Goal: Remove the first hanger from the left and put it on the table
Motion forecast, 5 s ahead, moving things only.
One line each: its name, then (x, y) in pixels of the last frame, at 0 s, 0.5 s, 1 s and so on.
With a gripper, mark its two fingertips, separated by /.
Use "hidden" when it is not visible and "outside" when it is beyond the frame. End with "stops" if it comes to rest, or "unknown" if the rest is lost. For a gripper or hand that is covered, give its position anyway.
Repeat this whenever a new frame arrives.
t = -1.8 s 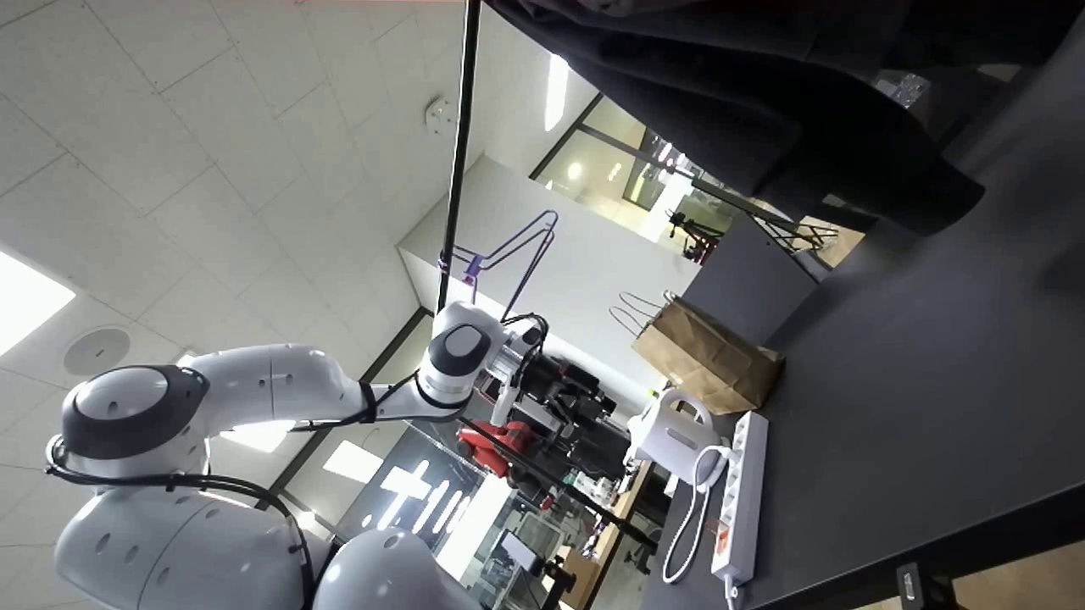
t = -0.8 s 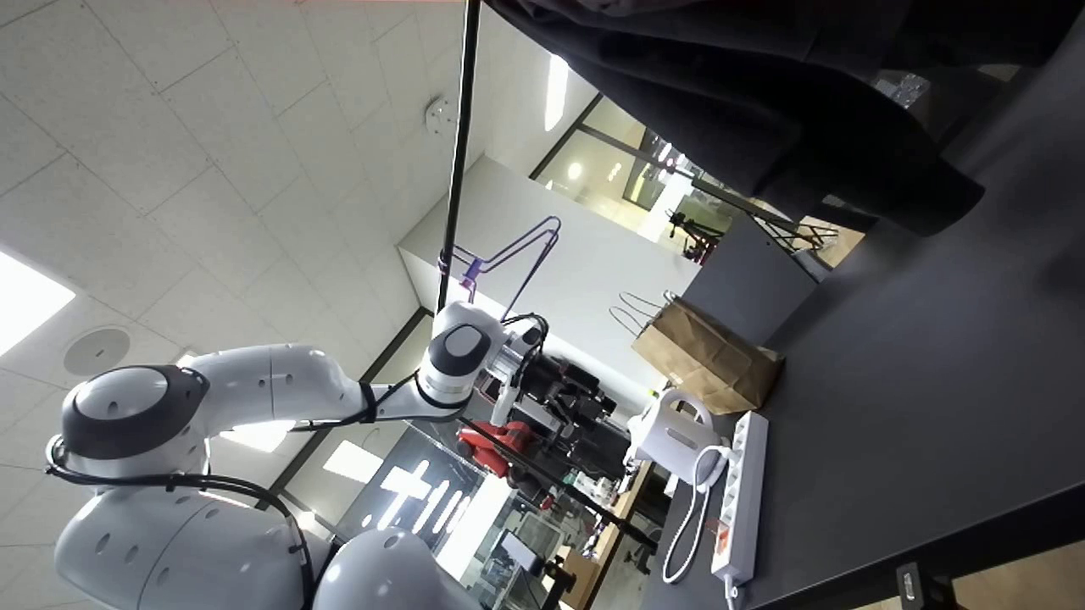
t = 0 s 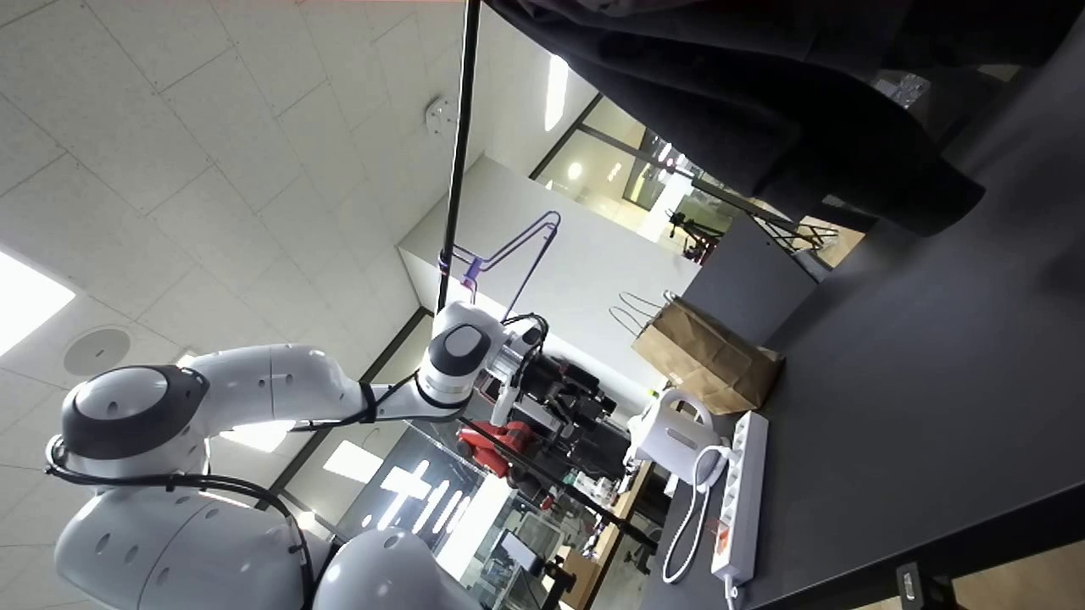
gripper: (614, 409)/(596, 428) (614, 409)/(596, 428) (608, 419)/(589, 439) (563, 441)/(542, 466) (520, 434)/(498, 464) (493, 421)/(472, 450) (445, 392)/(431, 418) (431, 350)/(419, 370) (442, 341)/(431, 361) (442, 342)/(430, 361) (455, 334)/(443, 355)

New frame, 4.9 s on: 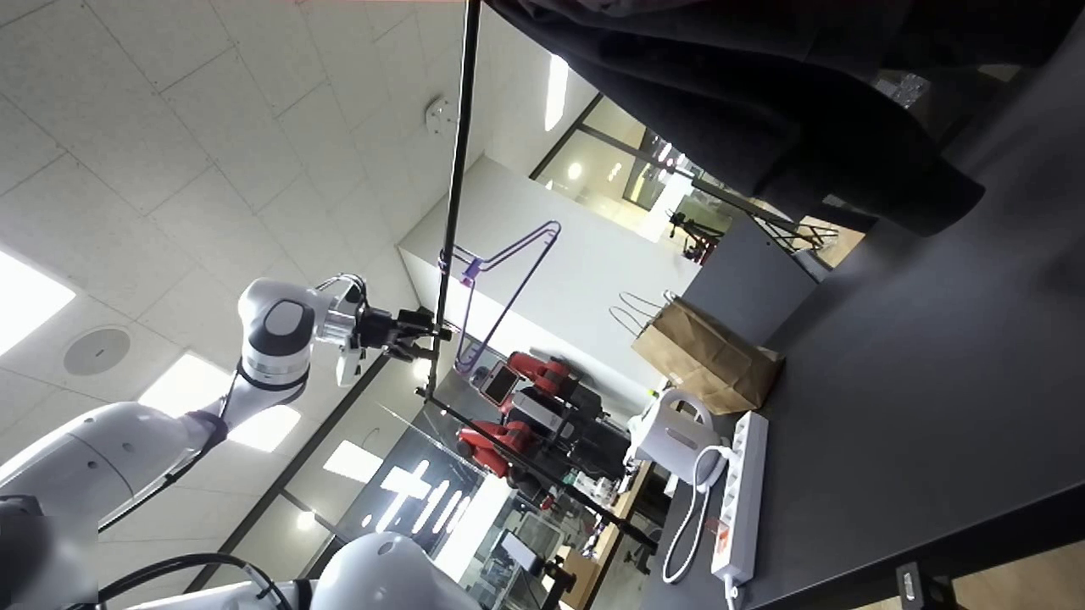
gripper: (450, 336)/(438, 356) (464, 335)/(454, 357) (461, 329)/(454, 354) (454, 322)/(449, 349) (457, 326)/(450, 350) (458, 327)/(452, 350) (452, 316)/(447, 340) (451, 305)/(446, 330) (455, 295)/(447, 324) (461, 287)/(448, 320) (468, 281)/(453, 316)

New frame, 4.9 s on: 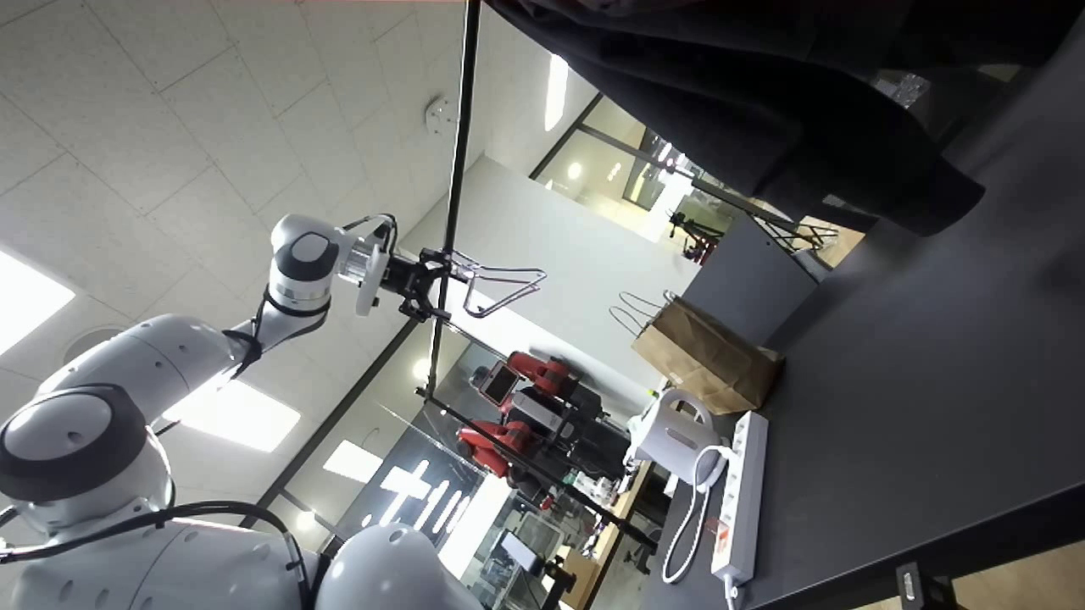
gripper: (467, 281)/(452, 316) (475, 284)/(459, 318) (477, 287)/(460, 320) (479, 295)/(462, 329) (476, 309)/(459, 343) (473, 312)/(456, 345) (469, 313)/(453, 345) (463, 302)/(455, 334) stops

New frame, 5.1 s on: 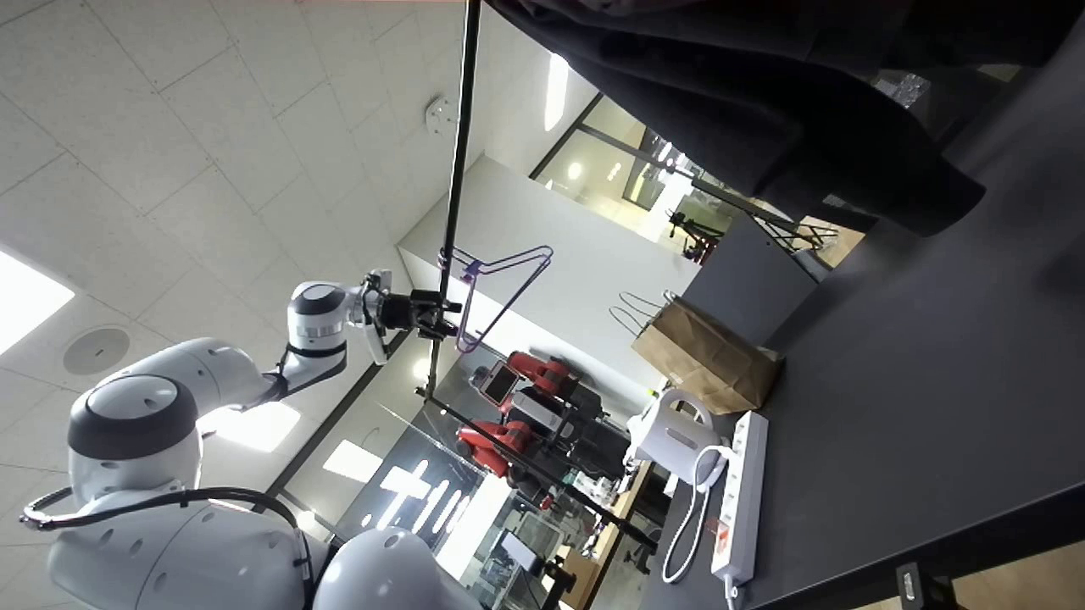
magenta plastic hanger: (497, 293) (496, 290) (494, 287) (493, 285) (494, 286) (495, 287) (495, 290) (494, 297) (490, 301) (481, 301) (463, 307)
gripper: (462, 309)/(463, 332) (461, 304)/(463, 327) (459, 293)/(458, 318) (465, 287)/(457, 314) (469, 278)/(458, 308) (473, 281)/(459, 312) (478, 285)/(463, 315) (483, 295)/(476, 310) (479, 302)/(478, 305) (463, 305)/(462, 308) (449, 309)/(448, 312)

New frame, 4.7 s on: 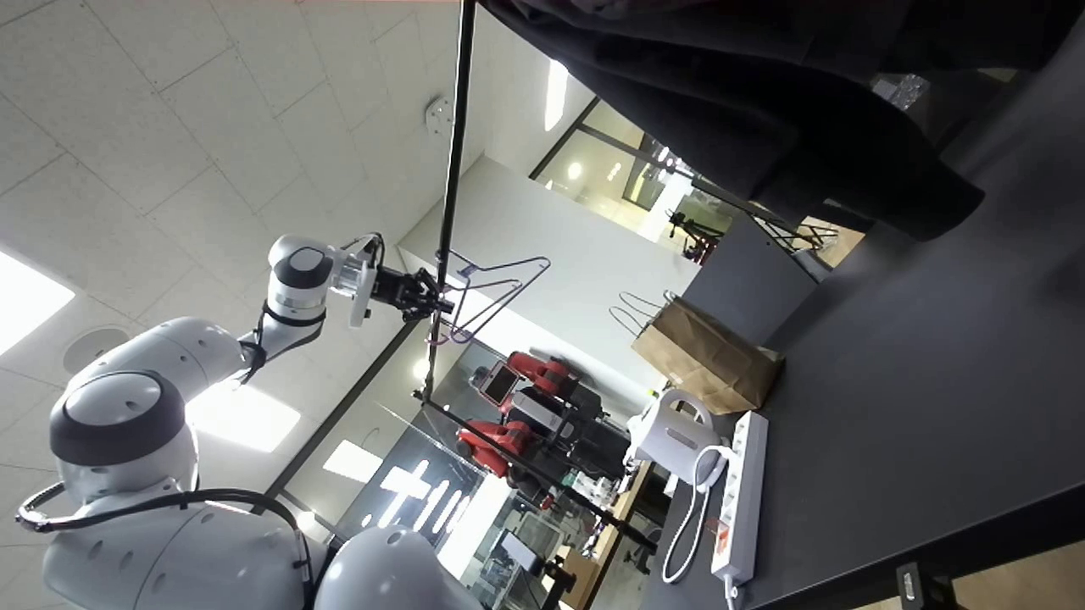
magenta plastic hanger: (475, 302) (454, 312) (452, 305) (458, 282) (485, 308) (477, 316) (438, 332) (408, 334) (399, 326) (388, 314) (394, 307)
gripper: (454, 307)/(452, 310) (442, 307)/(441, 310) (443, 301)/(442, 304) (462, 300)/(461, 303) (488, 298)/(487, 301) (485, 305)/(484, 307) (437, 323)/(436, 326) (400, 321)/(398, 324) (406, 303)/(404, 306) (389, 295)/(387, 299) (389, 276)/(388, 279)

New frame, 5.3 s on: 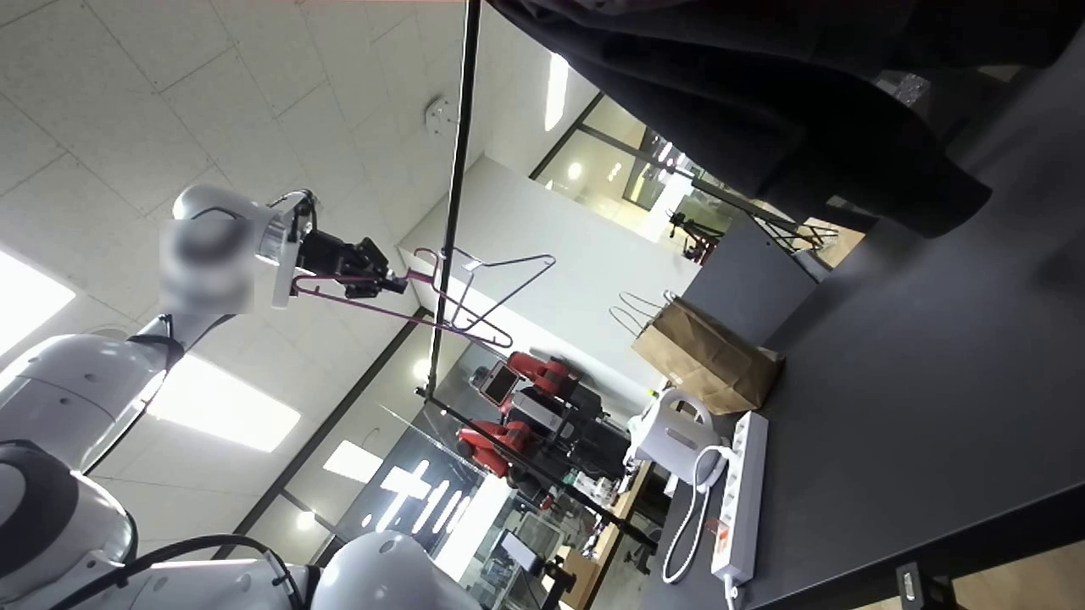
magenta plastic hanger: (402, 305) (428, 339) (453, 355) (484, 358) (519, 348) (554, 338) (582, 330) (598, 323) (647, 306) (722, 287) (768, 284)
gripper: (407, 286)/(406, 289) (433, 319)/(432, 322) (448, 337)/(447, 340) (479, 349)/(477, 353) (494, 342)/(493, 346) (528, 326)/(527, 330) (590, 309)/(588, 312) (591, 307)/(589, 309) (628, 291)/(626, 293) (715, 274)/(712, 276) (755, 275)/(753, 277)

